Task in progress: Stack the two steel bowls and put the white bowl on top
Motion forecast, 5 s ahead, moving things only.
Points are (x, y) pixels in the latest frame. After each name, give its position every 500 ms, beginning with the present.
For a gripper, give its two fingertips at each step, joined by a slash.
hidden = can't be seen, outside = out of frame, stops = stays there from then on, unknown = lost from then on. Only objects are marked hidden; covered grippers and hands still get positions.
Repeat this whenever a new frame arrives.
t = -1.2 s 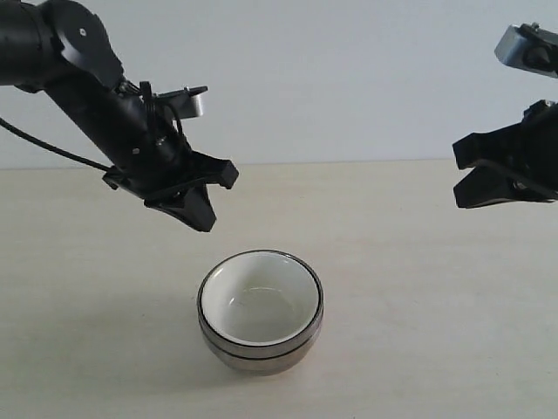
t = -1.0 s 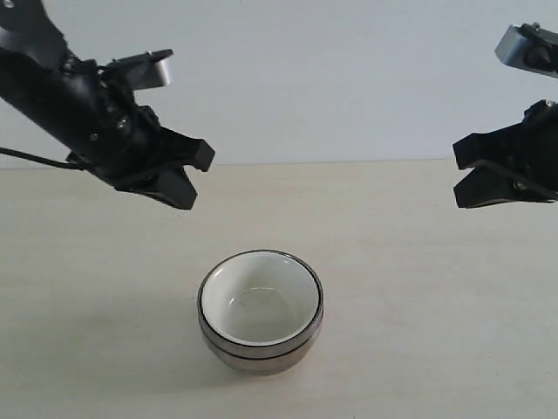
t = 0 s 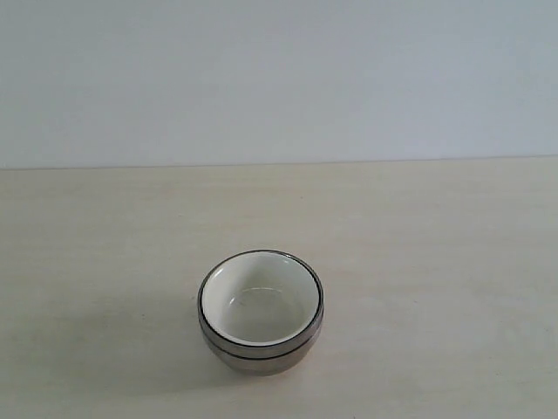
robot's left gripper: outside outside (23, 377)/(24, 377) outside outside outside outside outside stops

